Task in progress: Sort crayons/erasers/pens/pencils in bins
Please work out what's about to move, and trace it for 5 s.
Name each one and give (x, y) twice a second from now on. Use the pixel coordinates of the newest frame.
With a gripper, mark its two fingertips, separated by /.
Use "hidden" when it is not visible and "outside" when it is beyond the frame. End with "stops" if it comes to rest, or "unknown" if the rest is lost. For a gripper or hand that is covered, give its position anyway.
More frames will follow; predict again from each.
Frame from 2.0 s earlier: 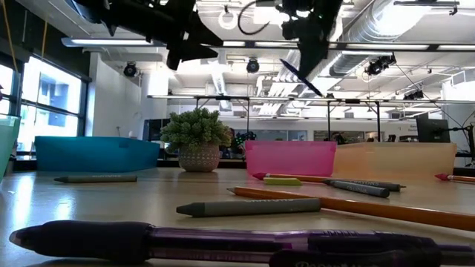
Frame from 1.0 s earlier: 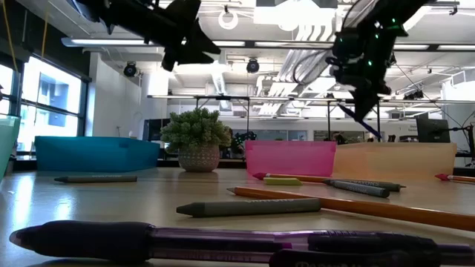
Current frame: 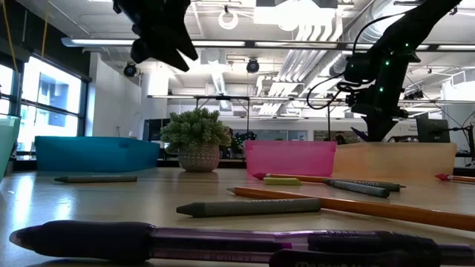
robot's left gripper: (190, 71)/(197, 63) (176, 109)/(184, 101) (143, 133)/(152, 128) (123, 172)/(131, 173) (126, 176)/(133, 179) (123, 187)/(125, 189) (127, 183)/(127, 183) (134, 121)/(134, 121) (15, 78)/(15, 77) outside outside
robot's right gripper: (373, 146)/(373, 146) (377, 151)/(378, 151) (380, 154)/(381, 154) (375, 151)/(380, 151) (368, 139)/(373, 139) (351, 113)/(356, 113) stops

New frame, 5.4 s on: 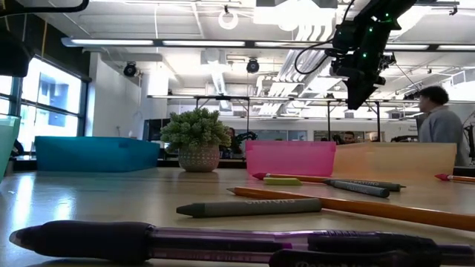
robot's left gripper: outside outside (76, 79)/(98, 69) (128, 89)/(143, 85) (148, 93)/(157, 87) (140, 77)/(145, 74) (118, 75)/(121, 71) (109, 71)/(114, 67) stops
robot's right gripper: (351, 110)/(355, 110) (342, 106)/(347, 108) (336, 101)/(341, 105) (356, 101)/(359, 105) (352, 95)/(358, 100) (292, 65)/(299, 74) (259, 41)/(265, 50) (267, 88)/(272, 93) (259, 127)/(269, 131) (254, 152)/(267, 154) (255, 169)/(268, 170)

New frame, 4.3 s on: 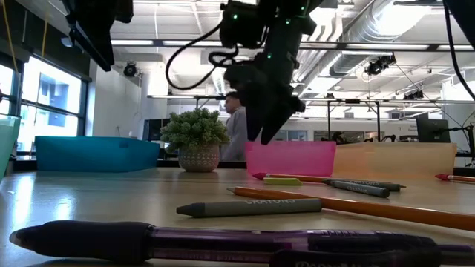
orange pencil with pink eraser cap: (327, 180) (327, 180) (327, 180) (331, 179) (339, 172) (339, 159) (306, 118) (279, 75) (254, 36) (237, 12) (233, 6)
robot's left gripper: (110, 71)/(113, 67) (110, 71)/(113, 67) (110, 71)/(113, 67) (109, 71)/(113, 67) (109, 71)/(112, 67) (108, 71)/(111, 66) (112, 69)/(115, 64) (147, 50)/(151, 40) (187, 30)/(191, 17) (220, 20)/(224, 4) (230, 14)/outside
robot's right gripper: (254, 141)/(265, 144) (252, 161)/(265, 163) (258, 180)/(271, 180) (271, 184)/(274, 184) (274, 180)/(275, 180) (268, 158)/(269, 159) (247, 104)/(248, 105) (240, 51)/(241, 53) outside outside outside

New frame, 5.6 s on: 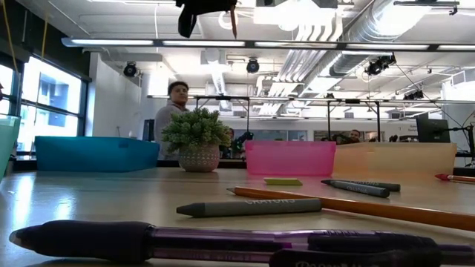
orange pencil with pink eraser cap: (232, 4) (232, 4) (216, 16) (196, 30) (154, 57) (121, 88) (111, 117) (108, 131) (108, 135) hidden hidden
robot's left gripper: (232, 5)/(233, 4) (232, 5)/(232, 5) (229, 14)/(229, 14) (206, 32)/(206, 32) (148, 65)/(148, 65) (116, 92)/(116, 92) (110, 118)/(110, 118) (106, 130)/(106, 130) (105, 134)/(106, 135) (102, 133)/(107, 136) (118, 113)/(123, 114)
robot's right gripper: outside outside outside outside (242, 15)/(246, 25) (245, 22)/(249, 32) (255, 35)/(260, 44) (255, 28)/(260, 39) (281, 54)/(290, 61) (298, 73)/(308, 80) (318, 86)/(328, 92)

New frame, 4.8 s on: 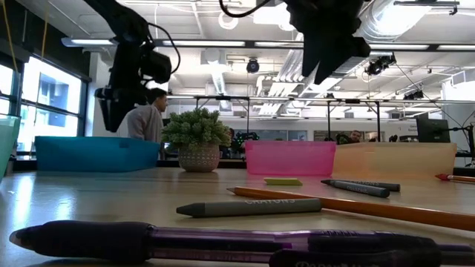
black pen: hidden hidden hidden hidden hidden hidden hidden hidden hidden (469, 132) (398, 110)
robot's left gripper: (110, 124)/(115, 126) (130, 99)/(136, 97) (152, 81)/(158, 78) (172, 63)/(178, 54) (164, 53)/(172, 41) (161, 50)/(169, 38) (160, 49)/(167, 37) (152, 43)/(158, 29) (163, 51)/(167, 40) (166, 50)/(169, 42) (158, 31)/(160, 22)
robot's right gripper: (308, 78)/(318, 85) (351, 106)/(361, 111) (450, 135)/(453, 139) outside outside outside outside outside outside (444, 132)/(445, 133) (353, 98)/(355, 99)

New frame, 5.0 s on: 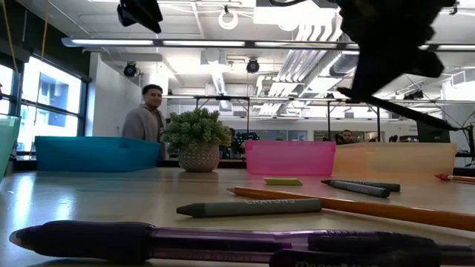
black pen: (398, 110) (341, 85) (338, 82) (353, 101) (364, 130) hidden hidden hidden hidden hidden hidden
robot's left gripper: (158, 31)/(160, 22) (159, 30)/(160, 22) (159, 35)/(165, 26) (166, 53)/(175, 45) (164, 49)/(175, 40) (169, 49)/(180, 37) (165, 52)/(175, 38) (149, 49)/(158, 30) (175, 45)/(180, 21) (194, 81)/(203, 62) (230, 25)/outside
robot's right gripper: (353, 98)/(355, 99) (325, 74)/(326, 75) (323, 66)/(324, 67) (337, 87)/(338, 87) (357, 130)/(358, 130) (365, 155)/(366, 155) (365, 161)/(368, 160) (369, 149)/(374, 148) (356, 107)/(363, 110) (357, 102)/(364, 105) (354, 101)/(362, 104)

